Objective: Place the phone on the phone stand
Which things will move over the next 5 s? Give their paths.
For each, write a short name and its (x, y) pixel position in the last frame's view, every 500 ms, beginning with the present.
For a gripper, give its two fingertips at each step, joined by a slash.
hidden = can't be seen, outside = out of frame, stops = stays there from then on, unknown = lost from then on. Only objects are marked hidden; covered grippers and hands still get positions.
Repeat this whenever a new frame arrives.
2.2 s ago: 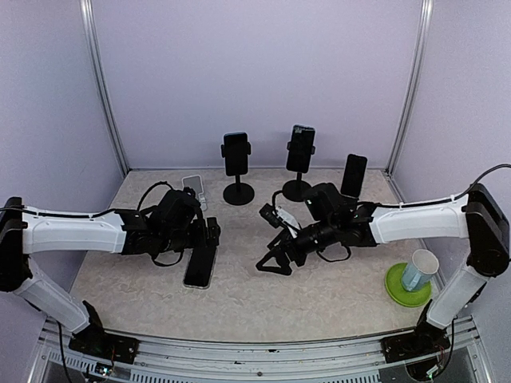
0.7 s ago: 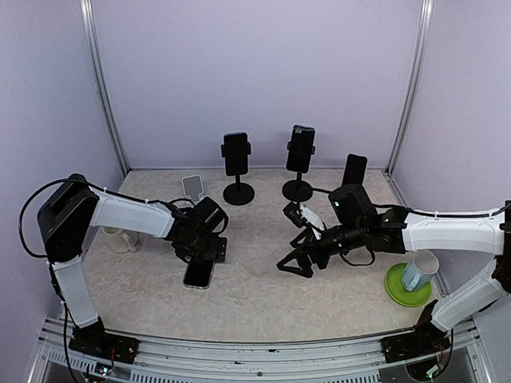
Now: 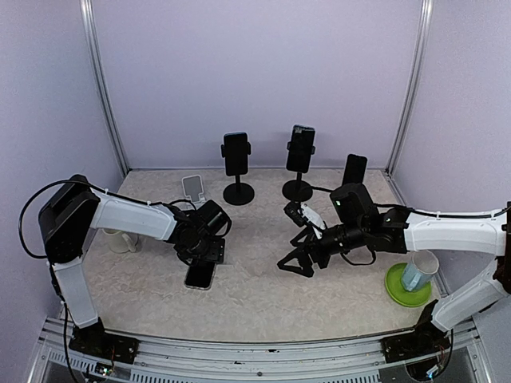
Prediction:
black phone in clear case: (203, 267) (194, 246) (184, 225) (184, 203) (184, 181) hidden hidden hidden hidden hidden hidden
robot's left gripper: (194, 252)/(219, 254) (184, 231)/(209, 231) (170, 208)/(195, 205) (156, 175)/(181, 169) (164, 159)/(188, 154) (175, 164)/(198, 159) (177, 169)/(198, 163) (176, 167)/(197, 161) (177, 166)/(198, 159) (177, 170)/(199, 163) (178, 172)/(200, 165)
robot's right gripper: (279, 265)/(292, 243) (280, 264)/(294, 242) (283, 267)/(297, 246) (284, 269)/(298, 249) (284, 268)/(300, 249) (286, 270)/(303, 251) (287, 271)/(304, 252) stops

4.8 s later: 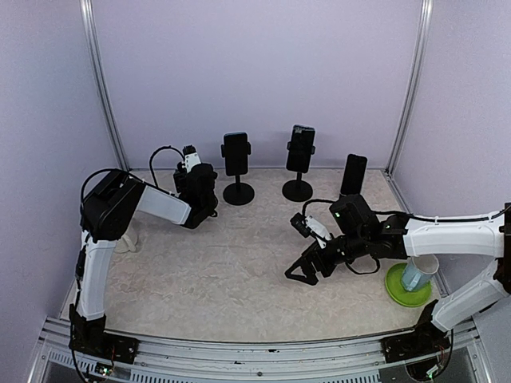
robot's left gripper: (178, 171)/(199, 165) (179, 172)/(201, 166) (178, 170)/(200, 164) (179, 172)/(200, 166) (179, 172)/(200, 166) (176, 173)/(202, 166) (174, 174)/(202, 167) (166, 163)/(194, 149) (162, 191)/(188, 175) (130, 198)/(153, 175) (119, 207)/(139, 182)
robot's right gripper: (287, 274)/(304, 256) (287, 274)/(304, 256) (287, 274)/(304, 256) (287, 275)/(304, 256) (287, 275)/(304, 256) (287, 273)/(303, 255) (287, 273)/(303, 254) (287, 272)/(304, 253) (235, 238)/(251, 218) (189, 216)/(208, 202) (182, 210)/(201, 201)

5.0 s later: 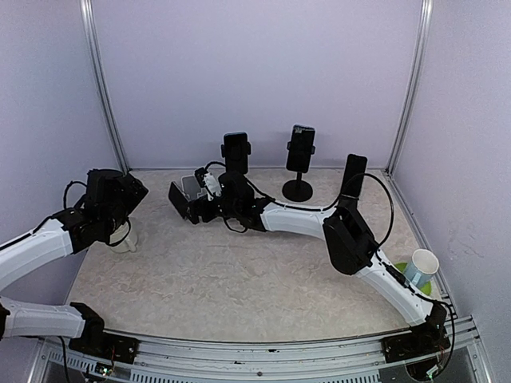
black phone in clear case: (180, 200) (180, 200) (180, 200) (180, 200) (180, 200) (180, 200) (177, 202) (174, 204) (175, 210) (177, 215) (183, 218)
robot's left gripper: (119, 207)/(139, 182) (142, 198)/(166, 179) (160, 192)/(184, 181) (156, 197)/(176, 185) (168, 187)/(187, 177) (174, 200)/(192, 195) (177, 200)/(188, 197) (172, 201)/(177, 200) (166, 205)/(168, 204) (177, 209)/(179, 208) (183, 210)/(185, 208)
robot's right gripper: (182, 210)/(201, 201) (200, 234)/(219, 225) (202, 241)/(222, 228) (207, 253)/(226, 239) (208, 255)/(227, 240) (209, 256)/(228, 240) (210, 253)/(228, 238) (209, 252)/(228, 236) (209, 254)/(227, 235) (202, 251)/(218, 222) (197, 243)/(213, 215)

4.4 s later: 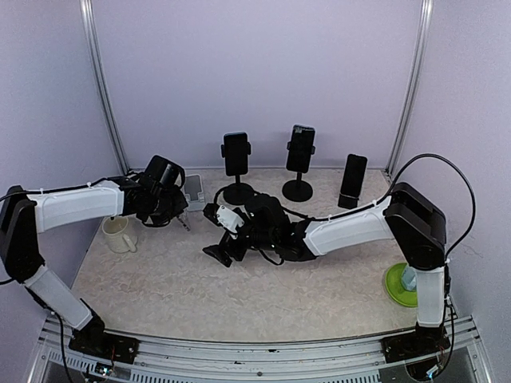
black phone in clear case: (176, 215) (183, 218) (189, 221) (192, 221) (193, 222) (206, 211) (220, 195) (225, 199) (225, 200) (222, 207) (220, 209)
robot's left gripper: (176, 208)/(178, 207) (182, 209)/(184, 207) (184, 213)/(186, 211) (184, 209)/(186, 207) (183, 210)/(185, 207) (160, 204)/(173, 174) (173, 212)/(179, 185) (192, 195)/(186, 172) (197, 196)/(189, 172) (206, 198)/(195, 174) (206, 197)/(195, 175)
robot's right gripper: (204, 252)/(219, 224) (197, 244)/(214, 216) (198, 236)/(211, 216) (198, 231)/(206, 220) (198, 226)/(200, 223) (218, 238)/(220, 235) (244, 203)/(247, 200) (246, 216)/(248, 214) (248, 216)/(250, 213) (245, 223)/(246, 220) (243, 224)/(245, 221)

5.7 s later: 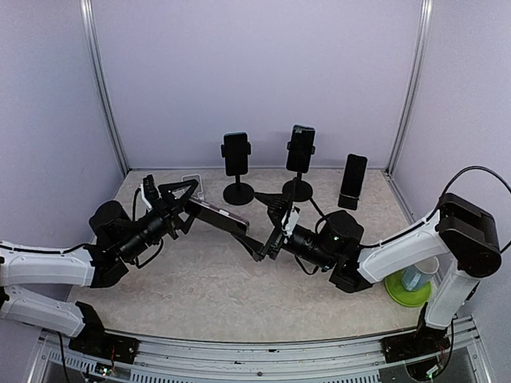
black phone in clear case: (216, 216) (197, 172) (193, 173) (193, 170) (194, 171) (191, 175) (192, 178) stops
robot's left gripper: (199, 201)/(195, 181) (170, 160)/(185, 142) (171, 155)/(195, 146) (176, 154)/(200, 149) (181, 156)/(204, 152) (177, 160)/(199, 157) (178, 162)/(201, 159) (177, 163)/(200, 159) (176, 163)/(198, 159) (175, 163)/(197, 158) (171, 164)/(198, 157)
robot's right gripper: (233, 232)/(255, 195) (253, 214)/(282, 183) (295, 214)/(326, 189) (309, 219)/(340, 196) (309, 222)/(340, 199) stops

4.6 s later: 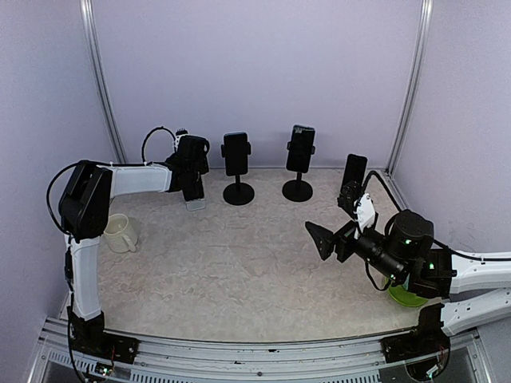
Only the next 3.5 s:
robot's left gripper: (175, 163)/(197, 158) (171, 164)/(198, 157) (171, 165)/(198, 157) (163, 150)/(191, 140) (149, 141)/(180, 128) (143, 178)/(172, 170) (112, 199)/(138, 189) (105, 208)/(133, 196)
robot's right gripper: (307, 224)/(338, 201) (307, 224)/(338, 201) (307, 225)/(338, 201) (314, 220)/(346, 197) (337, 192)/(371, 176) (357, 197)/(391, 186) (384, 205)/(417, 202) (407, 204)/(440, 210)

